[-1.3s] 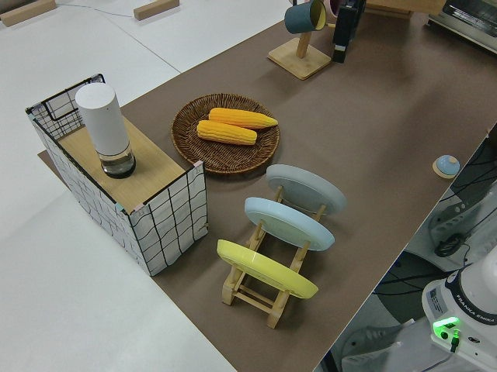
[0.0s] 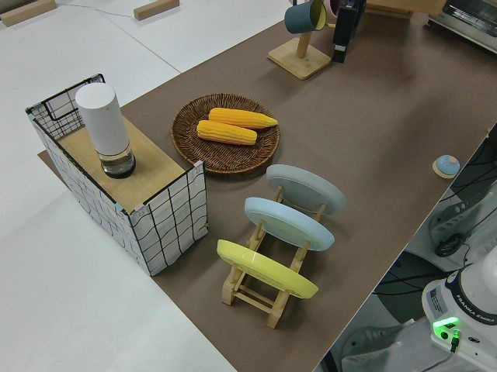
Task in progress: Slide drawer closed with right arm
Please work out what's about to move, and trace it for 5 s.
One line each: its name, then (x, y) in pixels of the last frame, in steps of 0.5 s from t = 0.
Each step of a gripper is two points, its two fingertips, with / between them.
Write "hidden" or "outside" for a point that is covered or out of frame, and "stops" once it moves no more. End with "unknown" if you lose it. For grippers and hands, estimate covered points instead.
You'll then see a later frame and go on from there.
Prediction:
black robot gripper: outside outside outside (435, 4)/(438, 3) (424, 10)/(427, 9) (413, 16)/(416, 14) (408, 15)/(411, 13) (406, 11)/(409, 9) outside outside outside

